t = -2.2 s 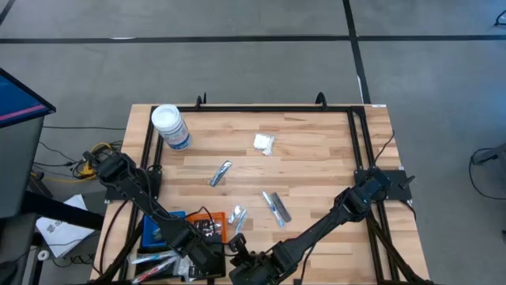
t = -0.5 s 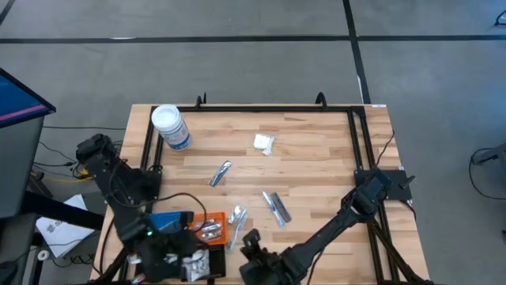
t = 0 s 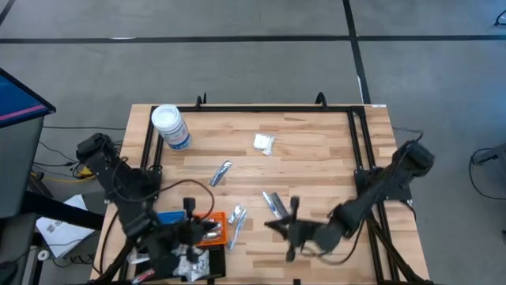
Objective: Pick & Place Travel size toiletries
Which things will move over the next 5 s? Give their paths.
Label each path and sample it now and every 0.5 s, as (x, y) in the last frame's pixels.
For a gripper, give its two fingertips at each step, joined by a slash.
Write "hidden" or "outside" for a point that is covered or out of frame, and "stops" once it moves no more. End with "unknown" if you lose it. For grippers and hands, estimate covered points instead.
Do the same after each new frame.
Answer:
robot's left gripper: (218, 225)/(218, 225) (229, 194)/(229, 194) (214, 179)/(214, 179) (221, 177)/(221, 177) (227, 173)/(227, 173) (260, 196)/(260, 196) (278, 209)/(278, 209) (273, 211)/(273, 211) (272, 206)/(272, 206) (274, 203)/(273, 207) (276, 203)/(274, 211)
robot's right gripper: (264, 224)/(264, 224) (260, 185)/(260, 185) (249, 175)/(249, 175) (247, 179)/(247, 179) (248, 168)/(248, 168) (280, 186)/(280, 186) (289, 199)/(289, 199) (287, 200)/(287, 200) (289, 200)/(289, 200) (285, 207)/(285, 207) (290, 205)/(290, 205)

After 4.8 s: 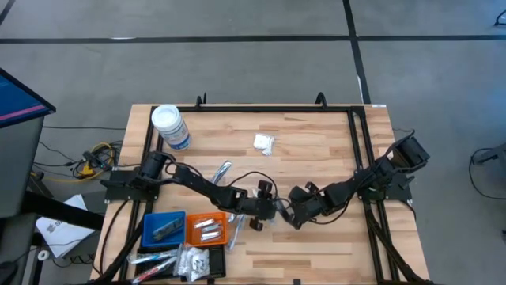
dark wrapped comb: (281, 208) (279, 207) hidden hidden (260, 209) (262, 208) (266, 208) (267, 209) (264, 209) (234, 196) hidden
wrapped blue toothbrush: (264, 207) (263, 207) (263, 207) hidden hidden hidden (255, 206) (255, 206) (254, 209) stops
robot's left gripper: (276, 201)/(274, 209) (277, 203)/(275, 211) (275, 205)/(272, 213) (266, 200)/(263, 207) (261, 198)/(258, 205) (261, 203)/(259, 208) (262, 205)/(259, 209) (269, 206)/(266, 211) (266, 209)/(266, 209) (249, 194)/(249, 194) (198, 222)/(198, 222)
robot's right gripper: (290, 205)/(290, 205) (287, 207)/(287, 207) (276, 212)/(276, 212) (277, 213)/(277, 213) (276, 211)/(276, 211) (275, 209)/(275, 209) (274, 209)/(274, 209) (272, 209)/(272, 209) (272, 208)/(273, 208) (272, 208)/(273, 202) (270, 207)/(271, 201)

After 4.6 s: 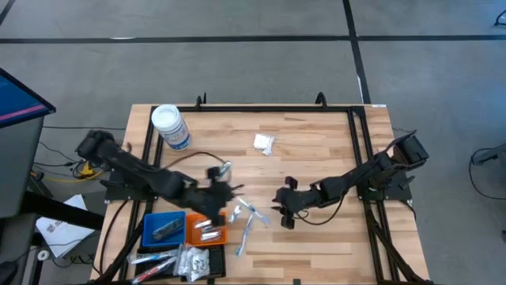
dark wrapped comb: (227, 193) hidden hidden hidden hidden (168, 230) (168, 230) hidden hidden hidden hidden
robot's left gripper: (238, 195)/(238, 195) (191, 224)/(191, 225) (173, 222)/(173, 222) (168, 221)/(169, 223) (172, 217)/(174, 221) (195, 196)/(197, 201) (208, 202)/(209, 207) (208, 213)/(208, 219) (208, 214)/(209, 219) (208, 213)/(209, 218) (211, 207)/(211, 213)
robot's right gripper: (271, 208)/(272, 202) (268, 205)/(269, 200) (261, 210)/(262, 204) (261, 210)/(261, 205) (261, 210)/(261, 204) (262, 210)/(262, 205) (257, 220)/(257, 215) (255, 206)/(256, 201) (250, 208)/(252, 203) (252, 190)/(254, 185) (260, 164)/(262, 160)

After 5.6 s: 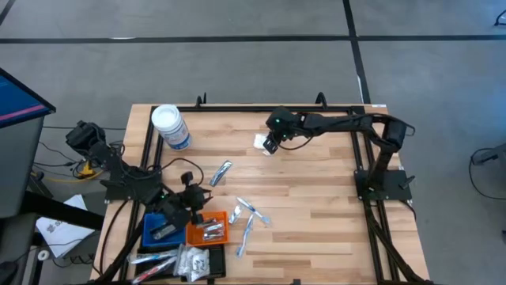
small white plastic packet: (264, 143) (264, 143) (264, 143) (264, 148) (263, 152) (263, 156) (257, 154) (252, 155) stops
robot's left gripper: (212, 191)/(213, 196) (214, 202)/(215, 207) (215, 208)/(216, 213) (216, 209)/(217, 214) (216, 209)/(217, 215) (216, 209)/(217, 215) (217, 207)/(218, 212) (222, 188)/(224, 195) (223, 190)/(226, 198) stops
robot's right gripper: (266, 138)/(269, 135) (275, 137)/(279, 135) (274, 136)/(277, 134) (270, 142)/(273, 140) (267, 146)/(269, 144) (267, 148)/(267, 147) (260, 147)/(260, 147) (254, 159)/(254, 159) (254, 155)/(254, 153) (256, 164)/(259, 159) (252, 159)/(255, 154)

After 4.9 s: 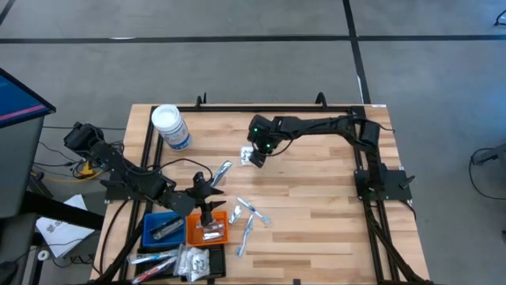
small white plastic packet: (251, 156) (251, 156) (250, 156) (248, 158) (244, 168) (238, 179) (232, 191) (228, 198) stops
robot's left gripper: (224, 193)/(226, 201) (224, 196)/(226, 204) (225, 197)/(226, 205) (223, 189)/(225, 196) (217, 181)/(221, 186) (211, 183)/(212, 190) (210, 191)/(208, 198) (211, 195)/(207, 204) (216, 184)/(211, 201) (226, 188)/(222, 204) (226, 190)/(221, 205)
robot's right gripper: (254, 161)/(256, 157) (256, 156)/(259, 152) (258, 156)/(260, 154) (257, 153)/(257, 153) (248, 166)/(248, 166) (244, 176)/(244, 176) (242, 194)/(242, 194) (237, 197)/(237, 197) stops

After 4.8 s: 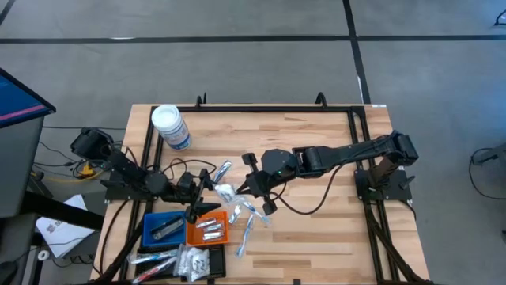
small white plastic packet: (227, 195) (226, 196) (229, 204) (225, 220) (213, 250) (206, 268) (202, 265) stops
robot's left gripper: (226, 189)/(221, 206) (224, 195)/(222, 204) (221, 204)/(221, 204) (223, 226)/(223, 226) (210, 250)/(210, 250) (204, 266)/(204, 266) (202, 258)/(202, 258) (203, 263)/(203, 263) (207, 256)/(208, 256) (203, 259)/(205, 260) (199, 259)/(206, 261)
robot's right gripper: (235, 193)/(235, 193) (235, 194)/(235, 194) (239, 195)/(238, 191) (253, 197)/(247, 181) (262, 184)/(258, 169) (260, 168)/(257, 152) (257, 156)/(255, 140) stops

